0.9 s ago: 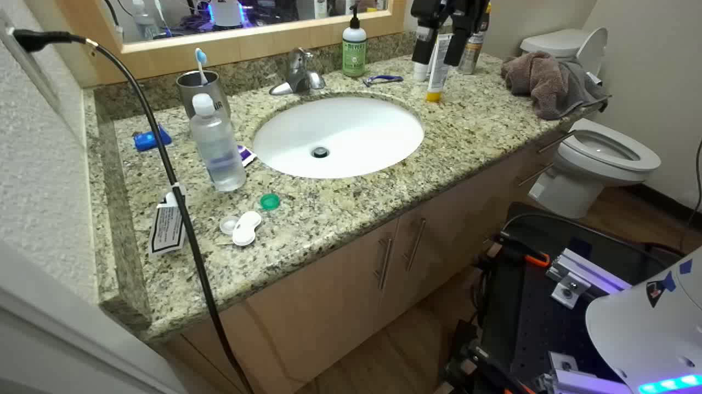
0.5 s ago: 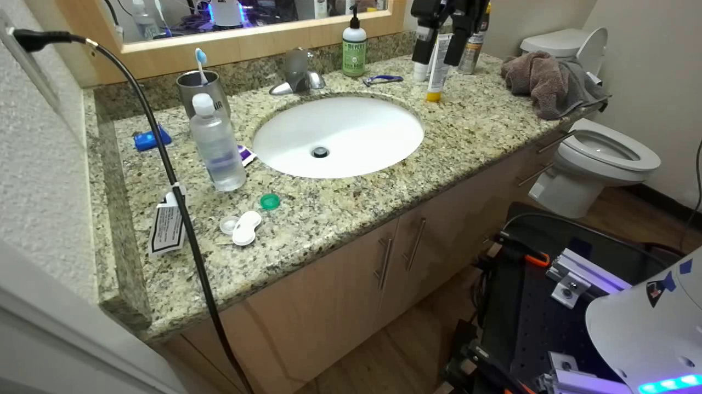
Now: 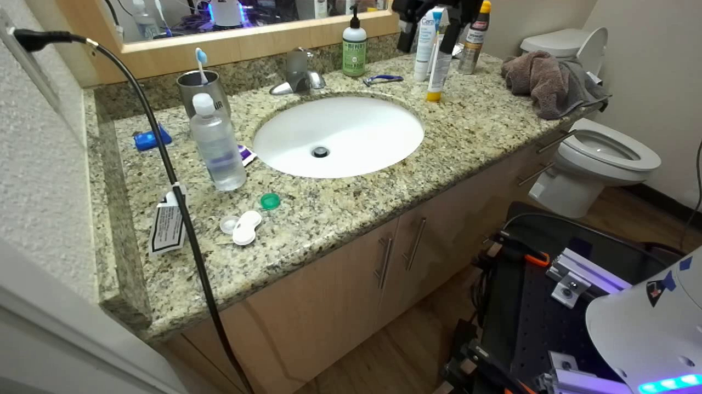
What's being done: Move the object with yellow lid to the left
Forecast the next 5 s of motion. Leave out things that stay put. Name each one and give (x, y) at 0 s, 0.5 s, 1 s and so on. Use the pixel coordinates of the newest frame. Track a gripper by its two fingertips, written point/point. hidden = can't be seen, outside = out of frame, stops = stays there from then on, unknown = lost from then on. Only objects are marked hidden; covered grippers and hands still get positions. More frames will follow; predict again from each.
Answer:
white tube with yellow lid: (440, 67) (440, 67) (440, 67) (440, 67) (440, 67) (440, 67) (440, 67) (440, 67) (435, 64) (420, 50) (393, 15)
gripper: (443, 52)/(406, 52) (457, 29)/(416, 25) (467, 26)/(424, 20) (490, 24)/(449, 16) (479, 29)/(440, 18) (459, 37)/(430, 24) (462, 51)/(434, 39) (457, 57)/(436, 48) (449, 57)/(442, 54) (428, 36)/(426, 35) outside

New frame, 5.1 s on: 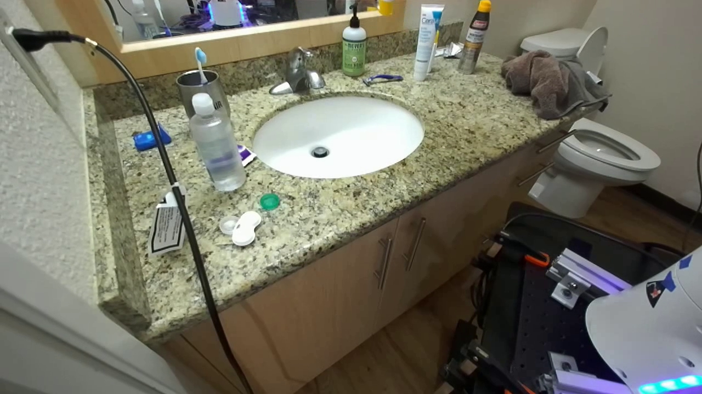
white tube with yellow lid: (386, 5) (361, 1) hidden hidden (293, 4) (279, 14) (256, 27) (248, 34) (248, 51) (249, 67) (256, 71)
gripper: outside outside outside outside outside outside (246, 1)/(243, 1) (247, 8)/(244, 8) (250, 45)/(248, 45) (248, 50)/(245, 50) (255, 56)/(253, 55)

